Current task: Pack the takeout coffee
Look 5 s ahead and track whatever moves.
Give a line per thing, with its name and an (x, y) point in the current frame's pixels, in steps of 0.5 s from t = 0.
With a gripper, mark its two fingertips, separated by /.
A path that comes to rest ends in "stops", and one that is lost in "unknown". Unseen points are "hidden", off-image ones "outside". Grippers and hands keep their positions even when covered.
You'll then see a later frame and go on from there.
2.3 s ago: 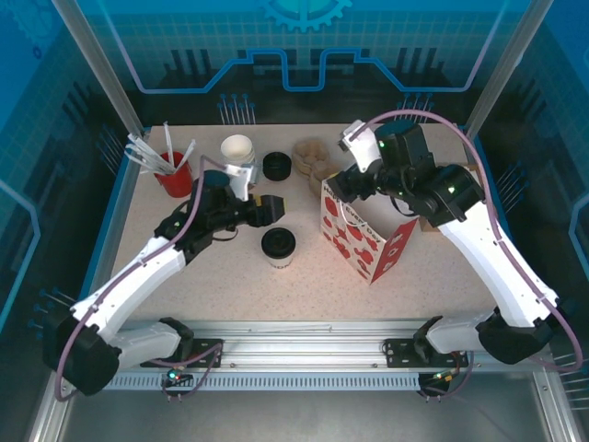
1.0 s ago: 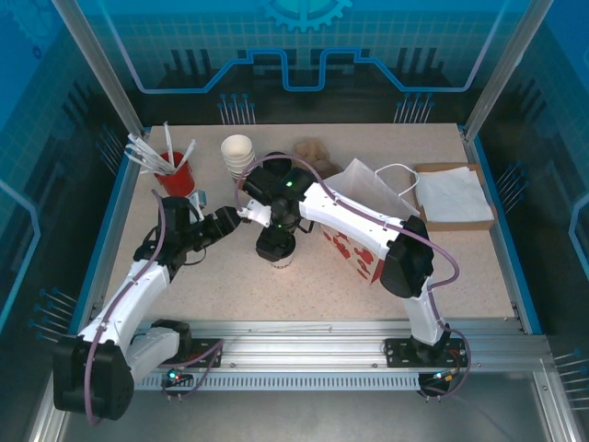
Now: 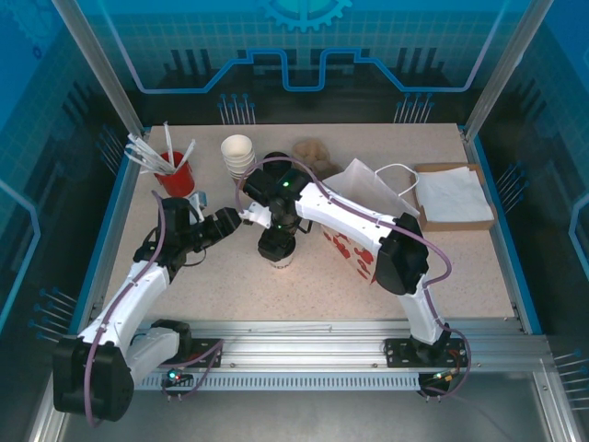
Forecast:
white coffee cup with black lid: (279, 249) (279, 249) (279, 249) (279, 249) (279, 248) (280, 234) (281, 198) (291, 173) (335, 185) (378, 197) (376, 204)
robot's left gripper: (223, 228)/(239, 217) (223, 230)/(239, 219) (224, 230)/(240, 219) (224, 230)/(240, 219) (224, 230)/(240, 219) (224, 230)/(240, 219) (217, 220)/(234, 210) (236, 189)/(255, 184) (283, 166)/(303, 170) (305, 165)/(324, 173) (308, 168)/(326, 177)
robot's right gripper: (273, 254)/(285, 230) (274, 255)/(286, 232) (275, 253)/(286, 231) (275, 253)/(286, 231) (276, 251)/(285, 232) (277, 249)/(286, 231) (273, 219)/(283, 198) (314, 171)/(331, 150) (376, 181)/(398, 165) (382, 202)/(402, 187) (377, 207)/(395, 194)

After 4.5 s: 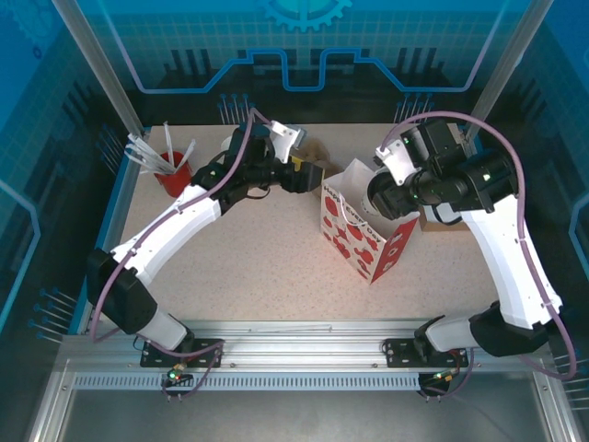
white coffee cup with black lid: (378, 197) (376, 204) (375, 209) (375, 212) (375, 215) (375, 218) (375, 219) (375, 220) stops
robot's left gripper: (305, 165)/(323, 173) (308, 168)/(326, 177) (308, 169)/(326, 178) (308, 169)/(326, 178) (307, 171)/(326, 180) (307, 171)/(326, 180) (307, 174)/(325, 182) (306, 175)/(325, 184) (306, 176)/(324, 185) (306, 177)/(324, 185) (304, 180)/(322, 189)
robot's right gripper: (382, 201)/(403, 187) (377, 206)/(395, 194) (374, 213)/(392, 201) (373, 219)/(391, 207) (373, 224)/(390, 213) (372, 227)/(389, 216) (371, 229)/(387, 218) (370, 229)/(387, 218) (371, 232)/(388, 221) stops

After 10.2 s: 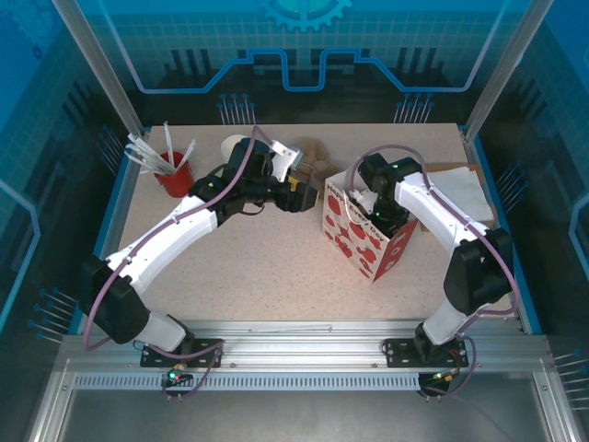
robot's left gripper: (300, 186)/(318, 195) (300, 186)/(318, 195) (300, 186)/(318, 195) (299, 185)/(317, 195) (291, 185)/(310, 194) (209, 164)/(230, 157) (181, 149)/(203, 142) (182, 149)/(191, 147) (178, 144)/(183, 143) (173, 139)/(178, 139) (173, 138)/(175, 138)
robot's right gripper: (370, 242)/(385, 232) (366, 239)/(388, 225) (365, 228)/(388, 212) (362, 208)/(386, 192) (356, 186)/(382, 170) (282, 188)/(301, 157) (268, 188)/(286, 156) (268, 191)/(286, 160) (268, 195)/(286, 165) stops

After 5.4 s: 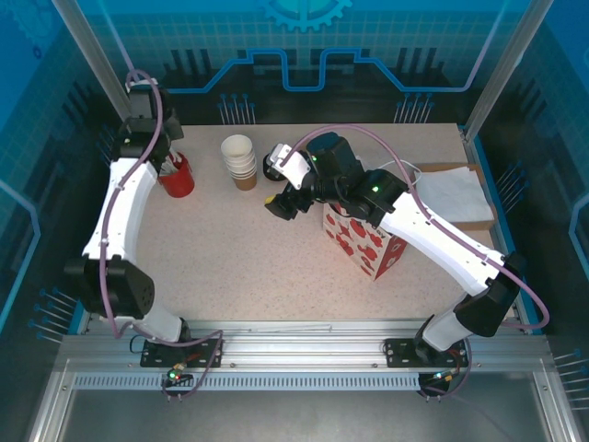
white wrapped straw: (171, 155) (169, 156) (167, 157) (167, 157) (167, 156) (167, 154) (165, 145) (177, 134) (245, 119) (317, 142) (356, 178)
robot's left gripper: (157, 120)/(158, 120) (144, 109)/(144, 109) (155, 130)/(162, 128) (151, 140)/(169, 135) (142, 134)/(159, 127) (144, 130)/(157, 125) (151, 128)/(151, 128) (137, 77)/(137, 76) (175, 70)/(176, 70) (311, 111)/(312, 111) (342, 149)/(350, 152)
robot's right gripper: (269, 199)/(286, 170) (271, 196)/(289, 166) (273, 195)/(291, 165) (275, 195)/(293, 166) (274, 200)/(291, 171) (276, 200)/(293, 171) (276, 200)/(294, 171) (276, 199)/(294, 171) (310, 181)/(334, 155) (371, 177)/(405, 157) (389, 170)/(424, 158)

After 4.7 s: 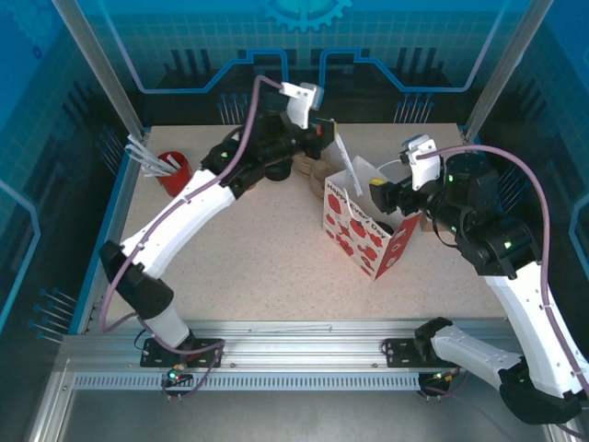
white wrapped straw: (347, 161) (363, 189) (364, 203) stops
robot's left gripper: (334, 126)/(335, 126) (337, 146)/(352, 151) (302, 153)/(319, 159) (296, 167)/(312, 172) (296, 171)/(311, 176) (295, 174)/(311, 179) stops
robot's right gripper: (375, 180)/(409, 162) (412, 159)/(449, 155) (457, 167)/(485, 178) (437, 192)/(458, 203) (431, 196)/(446, 204) (433, 196)/(439, 199) (429, 197)/(441, 203) (431, 197)/(439, 201) (432, 195)/(437, 197) (435, 189)/(439, 191) (434, 189)/(440, 192)

